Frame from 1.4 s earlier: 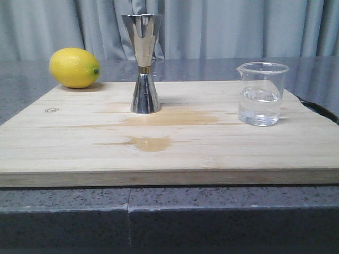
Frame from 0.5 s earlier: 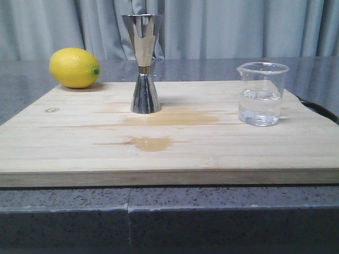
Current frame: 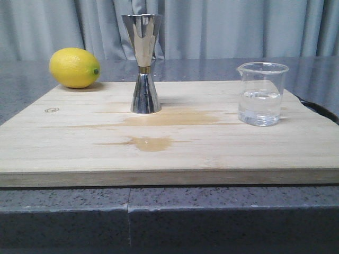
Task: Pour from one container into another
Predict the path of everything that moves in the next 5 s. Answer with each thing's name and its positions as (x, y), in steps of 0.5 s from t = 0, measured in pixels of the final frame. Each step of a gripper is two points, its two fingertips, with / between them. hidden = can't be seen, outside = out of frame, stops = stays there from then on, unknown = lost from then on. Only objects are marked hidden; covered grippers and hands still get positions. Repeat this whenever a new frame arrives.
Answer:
robot's left gripper: outside outside outside outside outside outside (62, 38)/(74, 43) (104, 69)/(114, 75) (122, 63)/(131, 67) (142, 65)/(151, 71) (143, 62)/(152, 68)
robot's right gripper: outside outside outside outside outside outside (330, 90)/outside (329, 97)/outside (254, 129)/(284, 121) (236, 119)/(266, 113) (244, 121)/(275, 113)

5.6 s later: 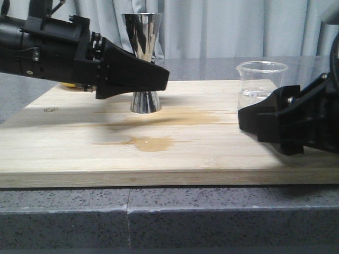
steel double-cone jigger: (144, 64) (144, 64) (146, 62) (151, 48) (153, 36) (152, 32) (152, 34) (151, 37) (151, 40) (151, 43) (151, 46)
small clear glass beaker: (262, 94) (262, 94) (262, 94) (262, 94) (262, 94) (261, 92) (258, 83) (255, 75) hidden hidden hidden
robot's left gripper: (157, 70)/(167, 79) (161, 67)/(170, 74) (163, 70)/(166, 72) (171, 49)/(174, 51) (171, 36)/(174, 37) (171, 34)/(174, 35) (171, 35)/(174, 35) (171, 40)/(174, 41) (171, 44)/(173, 45) (171, 47)/(173, 48) (171, 47)/(173, 49)
robot's right gripper: (242, 119)/(273, 110) (242, 114)/(273, 105) (242, 113)/(273, 104) (242, 112)/(273, 103) (238, 109)/(269, 100) (228, 99)/(260, 90) (229, 96)/(255, 88) (222, 75)/(248, 64) (202, 2)/outside outside outside

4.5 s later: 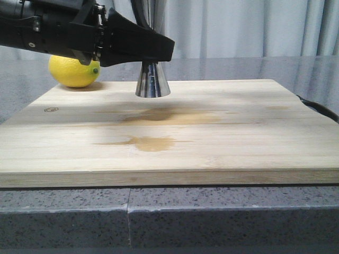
steel double-cone jigger: (151, 43) (151, 45) (150, 48) (151, 50) (154, 53) (155, 54) (155, 54) (155, 54) (155, 54) (155, 54) (152, 52)
robot's left gripper: (171, 47)/(173, 48) (171, 47)/(173, 49) (171, 50)/(173, 51) (173, 56)/(174, 58) (178, 59)/(180, 60) (178, 59)/(180, 60) (178, 59)/(180, 60) (178, 59)/(180, 60) (178, 59)/(180, 60) (178, 59)/(180, 61) (176, 55)/(178, 57)

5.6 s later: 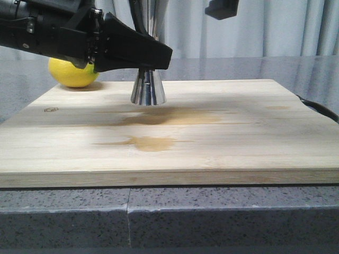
robot's right gripper: outside outside outside outside outside outside outside outside outside outside (265, 27)/(290, 19)

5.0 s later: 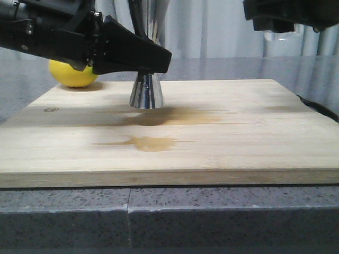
steel double-cone jigger: (148, 53) (148, 53) (148, 53) (148, 53) (148, 53) (148, 53) (148, 53) (136, 49) (128, 41) (125, 50) (124, 60)
small clear glass beaker: (282, 14) (270, 55) (261, 67) (257, 72) (256, 73) stops
robot's left gripper: (169, 58)/(170, 60) (169, 58)/(170, 60) (169, 58)/(170, 60) (169, 58)/(170, 60) (169, 58)/(170, 60) (169, 58)/(170, 60) (169, 58)/(170, 60) (152, 54)/(153, 56) (148, 45)/(150, 47) (144, 56)/(146, 58) (143, 66)/(144, 68)
robot's right gripper: (265, 27)/(290, 19) (251, 62)/(274, 54) (238, 67)/(261, 61) (234, 78)/(256, 72) (233, 78)/(255, 72) (228, 78)/(259, 69) (237, 49)/(272, 41) outside outside stops

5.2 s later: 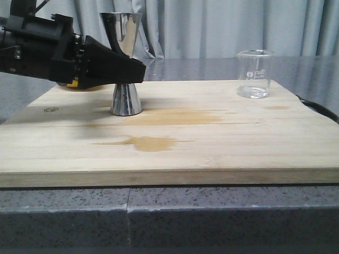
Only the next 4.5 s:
robot's left gripper: (142, 69)/(144, 71) (142, 71)/(144, 74) (140, 73)/(143, 79) (133, 75)/(139, 84) (98, 86)/(100, 87) outside outside stops

